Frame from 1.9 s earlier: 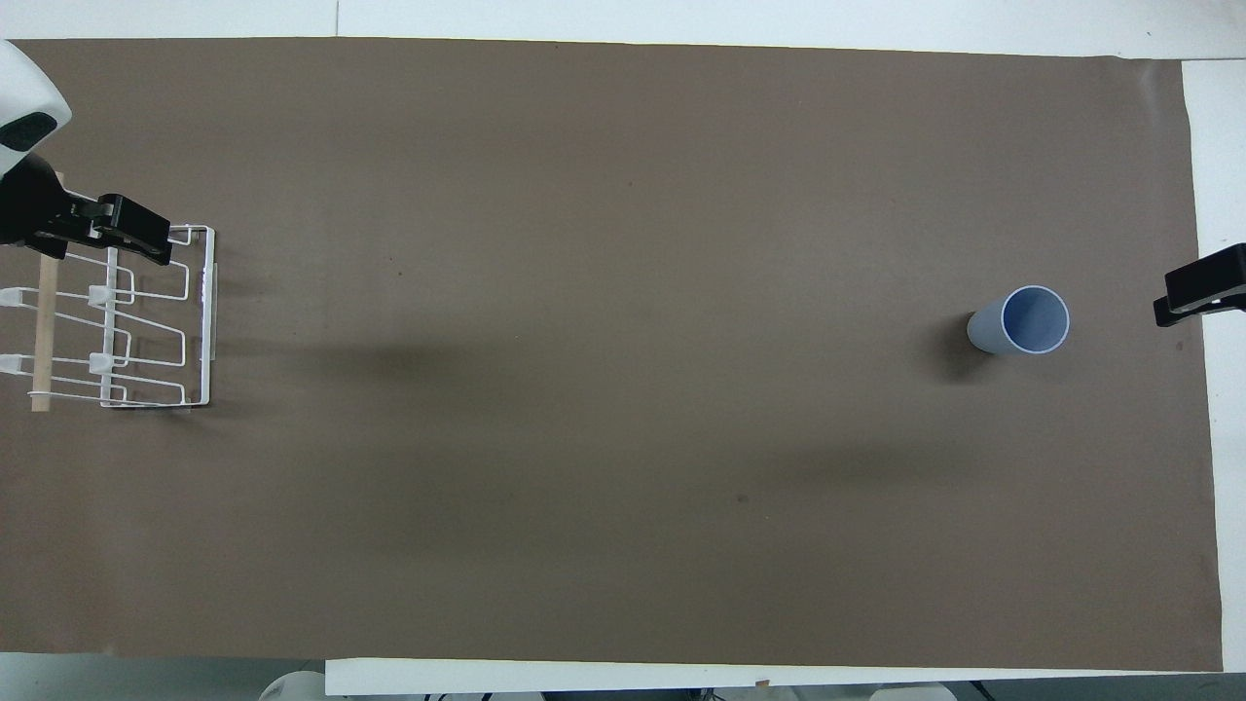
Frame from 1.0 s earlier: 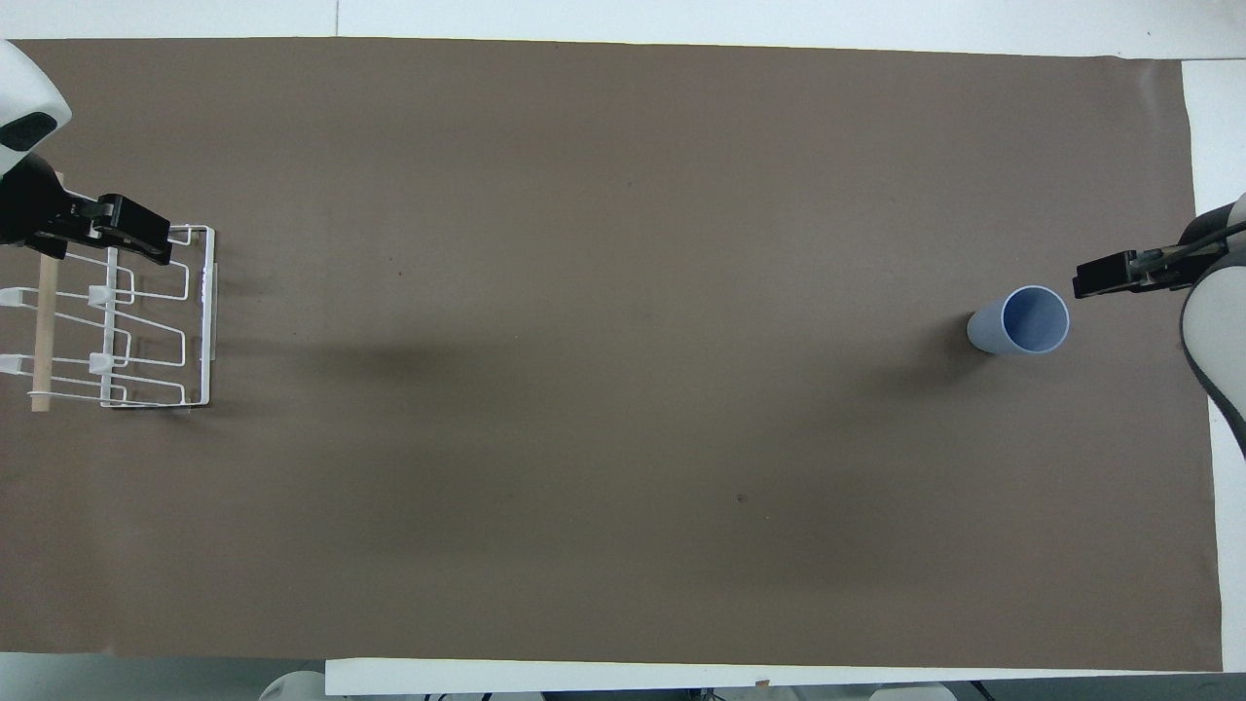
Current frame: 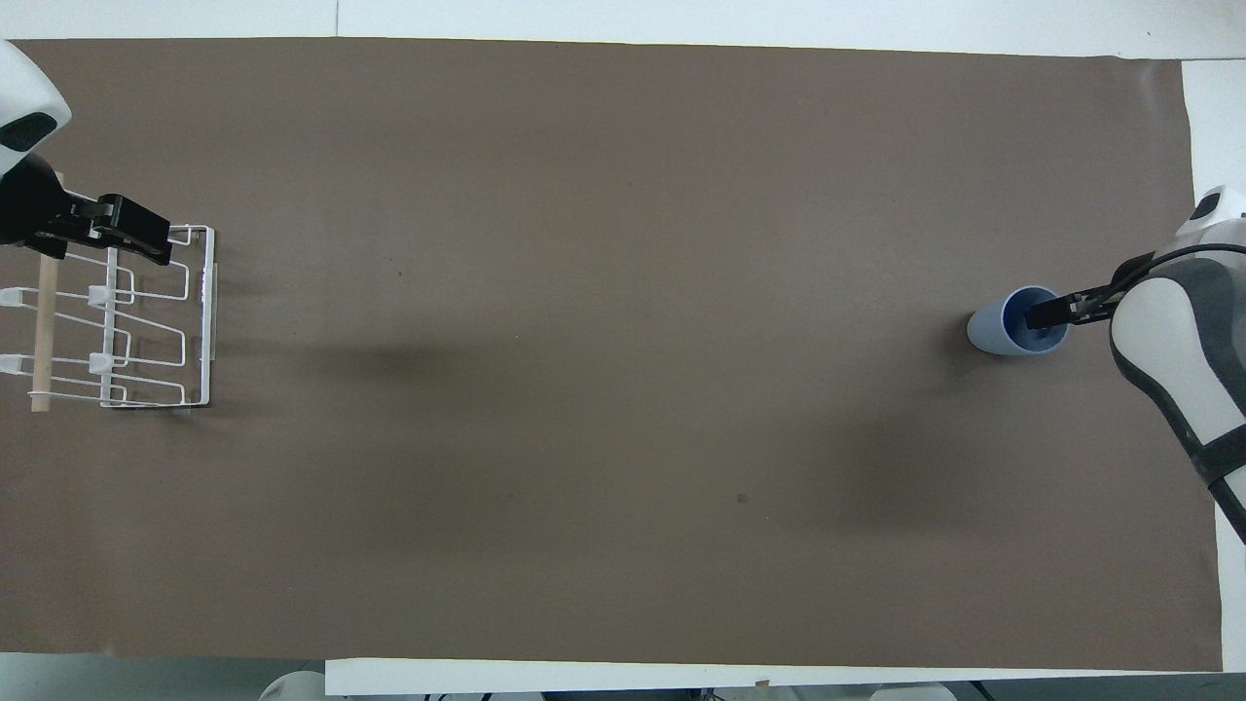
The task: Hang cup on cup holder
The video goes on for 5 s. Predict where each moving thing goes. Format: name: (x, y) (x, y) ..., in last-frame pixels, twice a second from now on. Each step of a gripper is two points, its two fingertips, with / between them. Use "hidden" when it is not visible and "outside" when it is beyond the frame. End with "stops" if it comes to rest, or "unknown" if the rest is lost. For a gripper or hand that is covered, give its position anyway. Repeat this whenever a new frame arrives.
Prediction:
light blue cup: (1018, 321) (1016, 322) (929, 301) (820, 276) (732, 276) (645, 275) (586, 279) (567, 284) (570, 282) (569, 282) (560, 288)
robot's left gripper: (162, 252)/(64, 246) (162, 252)/(64, 246) (164, 251)/(62, 244) (244, 254)/(162, 284) (335, 245)/(270, 307) (335, 245)/(270, 307) (358, 245)/(298, 315) (356, 226)/(309, 312) (413, 242)/(385, 346) (477, 269)/(475, 377) (479, 253)/(472, 366)
robot's right gripper: (1087, 310)/(1028, 321) (1038, 323)/(1032, 324) (987, 295)/(985, 296) (809, 287)/(807, 287) (629, 273)/(628, 271) (615, 294)/(616, 291) (572, 317)/(572, 314) (575, 314)/(575, 311) (577, 312)/(577, 309) (577, 310)/(577, 307) (568, 316)/(568, 313)

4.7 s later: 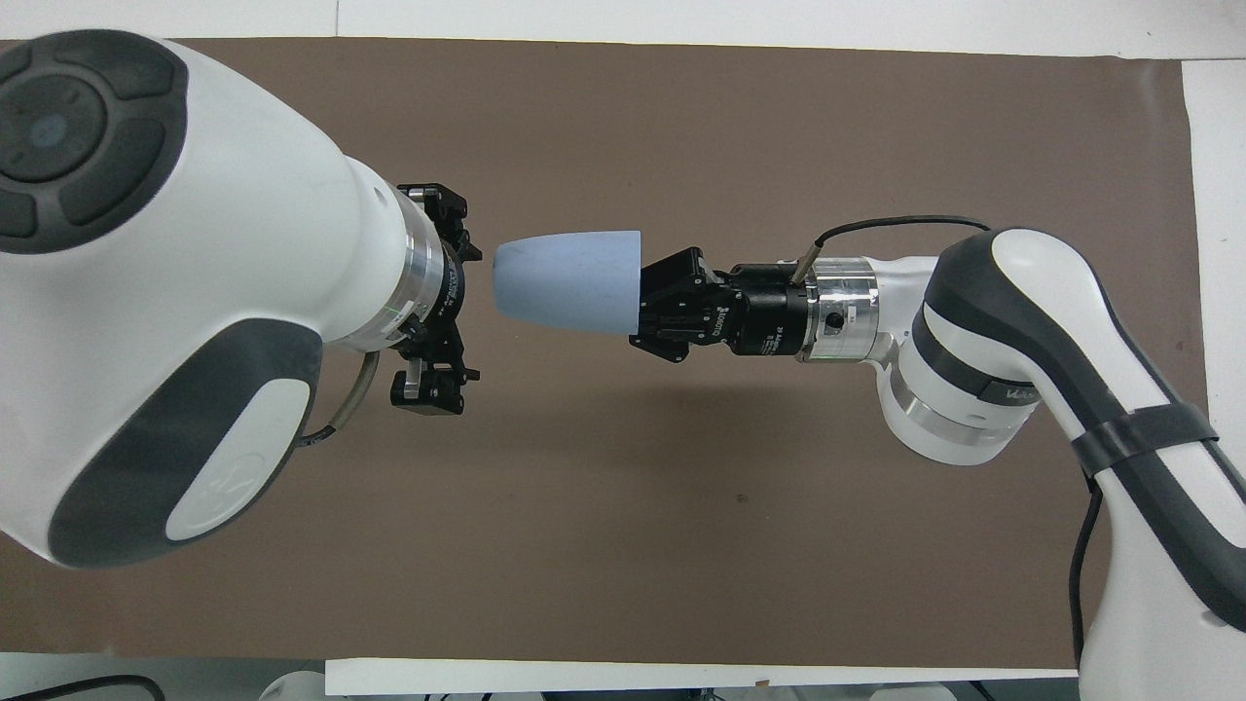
light blue cup: (568, 282) (557, 290) (551, 296) (552, 297) (553, 296) (548, 295) (501, 281) (329, 287) (99, 226) (24, 197) (49, 197)
robot's left gripper: (468, 258)/(466, 367) (504, 252)/(495, 369) (542, 234)/(539, 342) (514, 240)/(514, 339) (515, 264)/(515, 335) (510, 263)/(510, 334) (473, 247)/(475, 317) (286, 250)/(273, 314) (70, 190)/(42, 252) outside (24, 162)/(4, 223)
robot's right gripper: (576, 312)/(576, 309) (562, 319)/(562, 316) (556, 324)/(556, 322) (558, 325)/(557, 323) (559, 323)/(558, 321) (563, 339)/(559, 305) (667, 346)/(664, 291) (859, 344)/(845, 304) (1067, 286)/(996, 280) outside/(1200, 275) outside/(1182, 313)

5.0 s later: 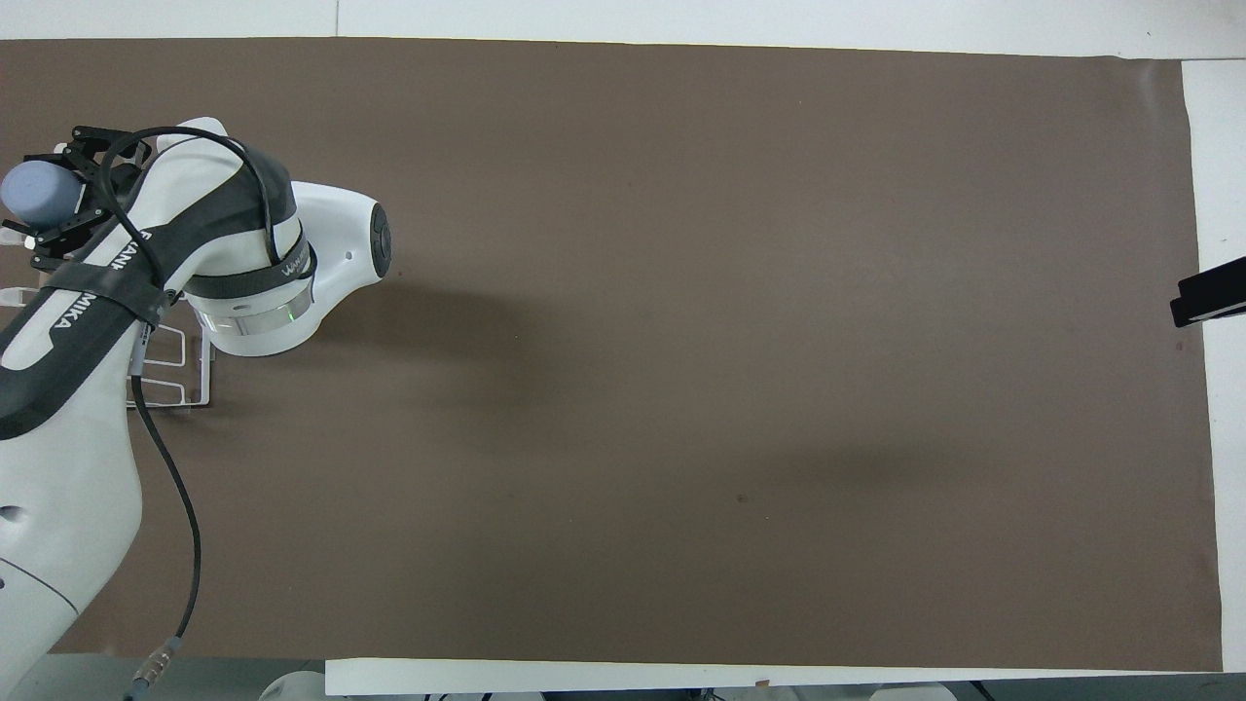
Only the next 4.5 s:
light blue cup: (49, 197) (60, 187) (68, 189) (112, 216) hidden (138, 234) stops
robot's left gripper: (23, 162)/(3, 223) (36, 150)/(16, 209) (37, 150)/(17, 209) (53, 160)/(33, 224) (76, 144)/(46, 221) (27, 137)/outside (51, 161)/outside (139, 193)/(58, 255) (162, 263)/(56, 281) (167, 281)/(64, 274)
robot's right gripper: outside/(1183, 313) outside/(1191, 336) outside/(1203, 332) outside/(1189, 341) stops

